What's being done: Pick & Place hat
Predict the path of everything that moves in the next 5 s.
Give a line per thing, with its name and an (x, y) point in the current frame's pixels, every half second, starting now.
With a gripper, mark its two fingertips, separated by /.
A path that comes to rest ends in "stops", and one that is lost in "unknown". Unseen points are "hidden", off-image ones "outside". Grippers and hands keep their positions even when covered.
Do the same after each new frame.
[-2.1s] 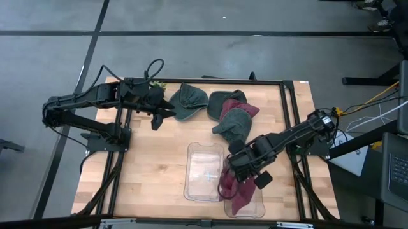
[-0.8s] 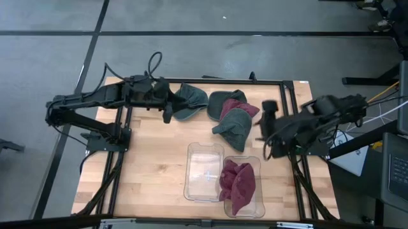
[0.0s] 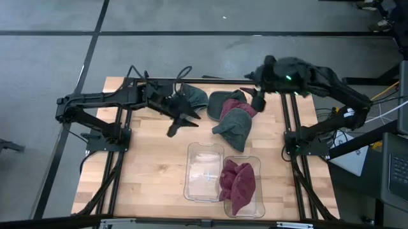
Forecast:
maroon cap: (238, 112) (238, 112) (238, 112) (238, 112) (237, 113) (236, 114) (234, 114) (233, 115) (232, 107) (231, 98) (229, 88)
dark green cap: (234, 128) (234, 128) (234, 128) (234, 129) (232, 130) (231, 131) (229, 132) (227, 133) (225, 133) (222, 133) (220, 134)
robot's left gripper: (200, 119)/(198, 125) (181, 105)/(180, 110) (173, 95)/(173, 101) (180, 90)/(180, 95) (185, 91)/(185, 96) stops
robot's right gripper: (240, 88)/(244, 76) (234, 80)/(239, 72) (238, 93)/(243, 87) (247, 102)/(251, 98) (249, 105)/(253, 101) (245, 110)/(248, 108) (241, 107)/(242, 105) (240, 110)/(241, 107) (240, 108)/(241, 107) (239, 100)/(239, 100) (234, 82)/(234, 82)

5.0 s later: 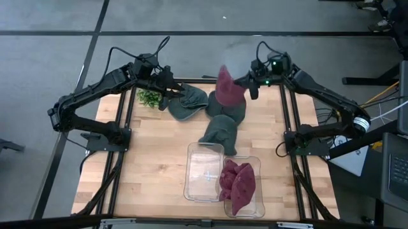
maroon cap: (229, 88) (227, 94) (226, 105) (234, 137) (245, 167) (258, 185) (254, 196) (248, 198) (248, 192) (249, 190) (251, 192)
robot's left gripper: (184, 91)/(184, 96) (184, 91)/(184, 96) (184, 91)/(184, 96) (185, 94)/(185, 98) (193, 107)/(192, 113) (196, 119)/(196, 125) (195, 121)/(196, 127) (201, 126)/(202, 132) stops
robot's right gripper: (234, 82)/(234, 82) (235, 80)/(235, 80) (234, 91)/(234, 91) (241, 118)/(241, 118) (261, 157)/(261, 157) (274, 185)/(274, 185) (268, 199)/(268, 199) (254, 184)/(254, 184) (254, 173)/(254, 173) (262, 169)/(262, 169) (258, 180)/(258, 180)

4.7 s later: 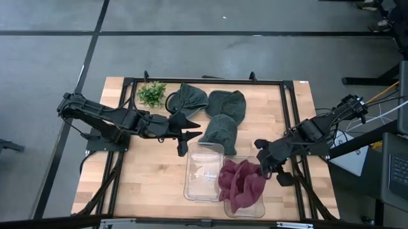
maroon cap: (249, 190) (252, 193) (252, 196) (255, 197) (258, 199) stops
robot's left gripper: (201, 127)/(202, 132) (201, 126)/(202, 132) (201, 126)/(202, 132) (201, 127)/(202, 133) (201, 131)/(202, 137) (202, 121)/(203, 126) (199, 94)/(200, 100) (186, 74)/(187, 79) (185, 78)/(188, 81) (194, 84)/(195, 88) (191, 84)/(191, 88)
robot's right gripper: (259, 176)/(259, 176) (257, 182)/(257, 182) (255, 185)/(254, 183) (260, 190)/(256, 185) (257, 170)/(254, 164) (255, 116)/(257, 110) (253, 99)/(256, 94) (247, 93)/(251, 90) (249, 90)/(253, 87) (246, 92)/(250, 88) (243, 102)/(245, 98)

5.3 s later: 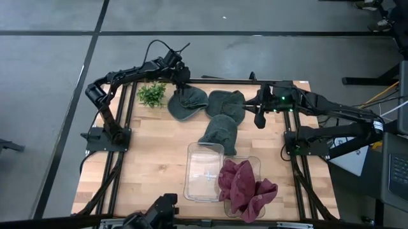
dark green cap: (187, 102) (187, 102) (187, 103) (187, 104) (187, 104) (187, 104) (187, 104) (188, 103) (188, 100) (187, 91) (194, 99)
robot's left gripper: (191, 83)/(191, 88) (191, 84)/(191, 88) (184, 85)/(186, 88) (181, 77)/(184, 80) (177, 81)/(180, 83) (178, 84)/(181, 86) (178, 86)/(181, 89) (181, 88)/(182, 88) (185, 84)/(185, 84) (187, 77)/(187, 77) (194, 87)/(194, 87)
robot's right gripper: (242, 107)/(243, 104) (243, 106)/(244, 103) (242, 105)/(243, 102) (242, 105)/(243, 102) (241, 106)/(242, 102) (240, 107)/(241, 104) (240, 107)/(241, 104) (239, 106)/(240, 102) (238, 104)/(239, 101) (231, 99)/(232, 96) (219, 101)/(221, 98)

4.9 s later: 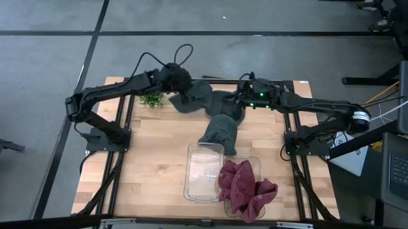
dark green cap: (193, 97) (198, 104) (199, 106) (199, 109) (201, 112) (205, 117) (205, 124) (205, 130) (200, 141) (199, 165) (199, 169)
robot's left gripper: (193, 85)/(193, 85) (195, 92)/(195, 92) (191, 94)/(191, 94) (192, 98)/(192, 98) (193, 99)/(193, 99) (191, 98)/(191, 100) (175, 85)/(178, 89) (165, 89)/(167, 92) (153, 85)/(155, 88) (156, 98)/(157, 102) (153, 102)/(153, 105)
robot's right gripper: (221, 100)/(222, 97) (214, 103)/(217, 98) (211, 100)/(214, 93) (209, 102)/(211, 95) (207, 106)/(207, 104) (205, 110)/(205, 110) (202, 112)/(202, 112) (202, 120)/(202, 119) (199, 131)/(199, 131) (194, 157)/(194, 157) (188, 162)/(188, 162)

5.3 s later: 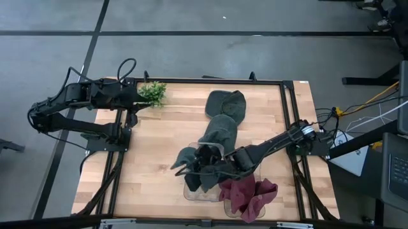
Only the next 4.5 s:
dark green cap: (198, 169) (204, 179) (207, 174) (201, 172) (196, 170) (191, 174) (193, 176) stops
robot's left gripper: (150, 102)/(151, 105) (150, 102)/(150, 105) (150, 102)/(150, 105) (150, 101)/(150, 105) (149, 101)/(150, 105) (149, 101)/(150, 105) (149, 101)/(149, 105) (147, 103)/(148, 106) (147, 106)/(148, 109) (155, 91)/(156, 94)
robot's right gripper: (188, 166)/(188, 165) (199, 167)/(199, 167) (201, 163)/(201, 163) (184, 151)/(184, 151) (184, 159)/(184, 159) (178, 165)/(179, 165) (179, 169)/(183, 167) (183, 158)/(185, 157) (217, 125)/(218, 124) (241, 91)/(241, 91)

